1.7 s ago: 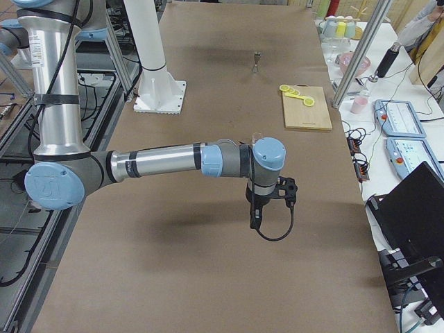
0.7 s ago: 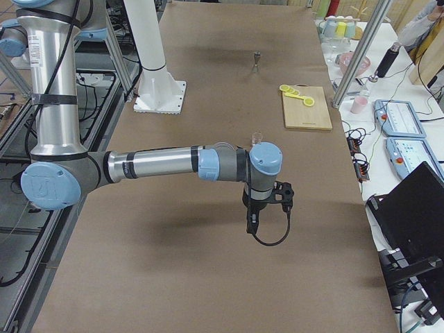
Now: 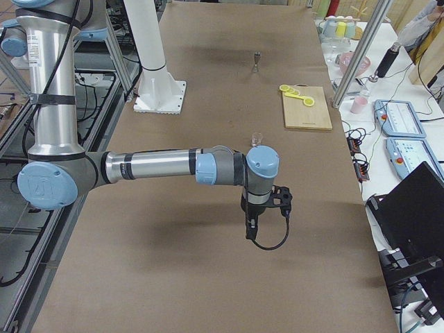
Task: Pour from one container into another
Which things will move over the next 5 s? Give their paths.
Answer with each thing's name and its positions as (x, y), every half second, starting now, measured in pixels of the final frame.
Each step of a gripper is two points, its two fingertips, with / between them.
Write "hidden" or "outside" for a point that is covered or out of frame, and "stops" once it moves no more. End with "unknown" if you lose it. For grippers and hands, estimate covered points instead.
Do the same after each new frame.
robot's right gripper: (249, 213)/(249, 236) (249, 215)/(250, 239) (247, 212)/(254, 234) (256, 200)/(265, 221) (266, 189)/(277, 209) (271, 181)/(284, 200) (270, 169)/(286, 186) (265, 158)/(281, 172) (257, 152)/(274, 164) (249, 153)/(267, 162) (245, 155)/(263, 161)

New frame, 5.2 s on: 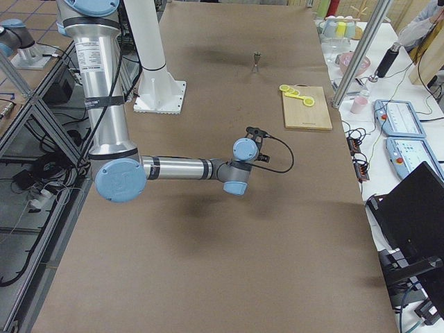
robot's left gripper: outside outside/(254, 3) (256, 3)/(259, 8) (255, 13)/(259, 18) (253, 20)/(257, 25) (248, 27)/(250, 33) (238, 40)/(241, 46) (236, 41)/(239, 47) (239, 39)/(241, 46) (239, 41)/(240, 49) (237, 45)/(240, 52)
robot's right gripper: (245, 153)/(263, 159) (246, 152)/(264, 158) (246, 148)/(264, 155) (243, 146)/(261, 151) (241, 148)/(259, 151) (248, 150)/(266, 151) (248, 146)/(266, 147) (245, 146)/(263, 147) (248, 146)/(266, 147) (246, 145)/(264, 146) (245, 143)/(262, 144)

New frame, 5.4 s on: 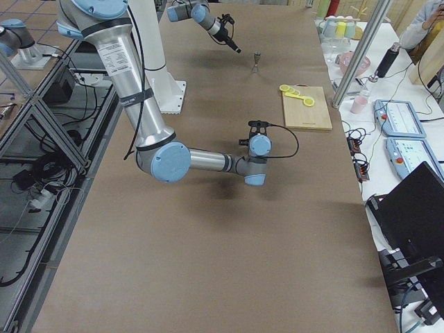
robot's left gripper: (235, 47)/(240, 53) (237, 52)/(242, 58) (241, 56)/(246, 63) (245, 56)/(250, 63) (247, 57)/(252, 65) (250, 57)/(256, 64) (254, 56)/(260, 63) stops
robot's right gripper: (246, 142)/(263, 143) (246, 142)/(262, 143) (246, 141)/(263, 143) (246, 142)/(262, 143) (246, 142)/(261, 143) (247, 143)/(260, 144) (249, 142)/(258, 143) (251, 141)/(260, 142) (260, 139)/(269, 140) (267, 134)/(277, 134) (270, 125)/(280, 125)

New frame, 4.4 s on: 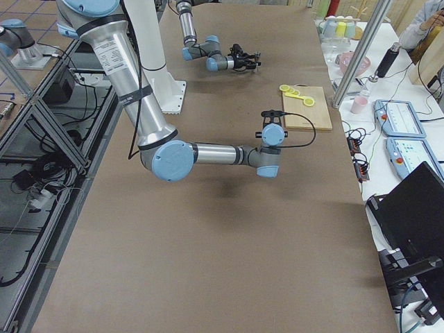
robot's left gripper: (255, 57)/(261, 64) (255, 59)/(260, 65) (255, 59)/(260, 65) (256, 60)/(260, 64) (255, 60)/(259, 65) (255, 61)/(259, 65) (257, 62)/(258, 64) (259, 58)/(261, 60) (267, 50)/(268, 53) (266, 58)/(267, 61) (263, 70)/(263, 73)
robot's right gripper: (266, 135)/(276, 135) (270, 127)/(280, 127) (270, 112)/(280, 113) (269, 101)/(279, 102) (269, 103)/(279, 104) (267, 106)/(277, 107) stops

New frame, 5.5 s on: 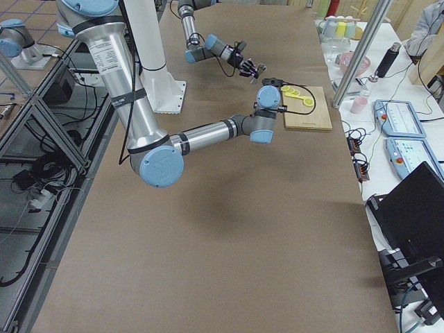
small clear glass cup: hidden hidden hidden hidden hidden (252, 93) (245, 82) (242, 80) (239, 80) stops
steel jigger: (257, 74) (253, 75) (249, 77) (245, 79) hidden hidden hidden hidden hidden hidden hidden
robot's left gripper: (260, 76)/(258, 78) (255, 81)/(253, 83) (251, 83)/(248, 84) (248, 82)/(245, 83) (245, 82)/(242, 84) (245, 80)/(242, 81) stops
robot's right gripper: (266, 110)/(276, 111) (266, 110)/(276, 111) (268, 110)/(278, 111) (266, 113)/(276, 114) (260, 107)/(270, 108) (248, 96)/(258, 96) (242, 85)/(252, 85) (237, 85)/(247, 84) (234, 86)/(244, 86) stops

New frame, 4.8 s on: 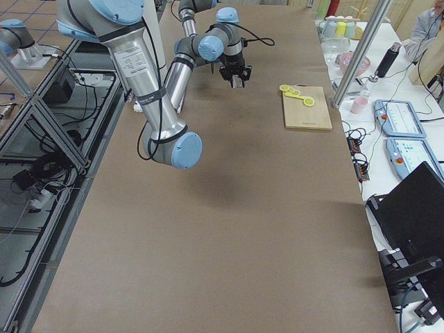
small clear glass cup: (237, 81) (237, 81) (238, 81) (238, 80) (240, 77) (240, 75) (240, 73) stops
robot's right gripper: (234, 87)/(243, 87) (235, 88)/(245, 87) (235, 87)/(245, 87) (235, 87)/(245, 86) (237, 84)/(247, 84) (238, 82)/(247, 82) (237, 80)/(247, 80) (237, 77)/(247, 78) (236, 77)/(246, 77) stops

